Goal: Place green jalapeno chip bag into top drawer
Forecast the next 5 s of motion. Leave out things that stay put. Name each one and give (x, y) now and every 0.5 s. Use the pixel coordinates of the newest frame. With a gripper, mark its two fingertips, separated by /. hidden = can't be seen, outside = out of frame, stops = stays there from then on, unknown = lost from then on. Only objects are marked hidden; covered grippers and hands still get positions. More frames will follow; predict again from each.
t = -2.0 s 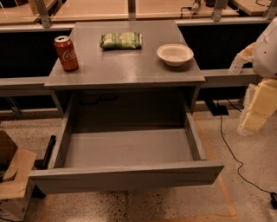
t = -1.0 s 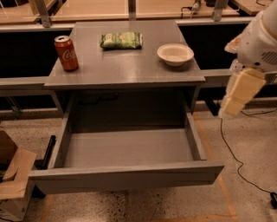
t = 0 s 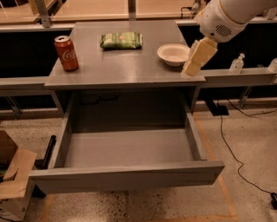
green jalapeno chip bag: (121, 41) (121, 41) (121, 41) (121, 41) (121, 41) (121, 41) (121, 41) (120, 41) (116, 40) (113, 40) (114, 39)
robot gripper with yellow fingers: (186, 75)/(195, 19) (169, 66)/(182, 16) (153, 56)/(168, 12) (142, 49)/(161, 10) (139, 50)/(159, 13) (128, 52)/(148, 19) (116, 53)/(137, 25) (113, 51)/(132, 30) (116, 48)/(130, 34) (120, 44)/(127, 37) (124, 40)/(128, 35)

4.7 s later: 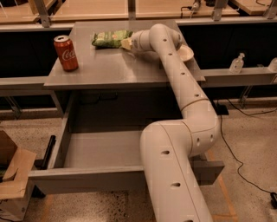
green jalapeno chip bag: (113, 39) (114, 38) (120, 38) (135, 40) (138, 43) (137, 47) (135, 51) (131, 64) (127, 94) (124, 124) (122, 139)
robot gripper with yellow fingers: (122, 43)/(127, 38) (125, 39)/(129, 34) (131, 31)/(135, 26) (143, 24)/(145, 20) (145, 23)/(147, 20) (144, 27)/(146, 23) (145, 32)/(147, 27) (143, 45)/(145, 40) (137, 75)/(139, 71) (131, 106)/(133, 101) (127, 123)/(130, 118)

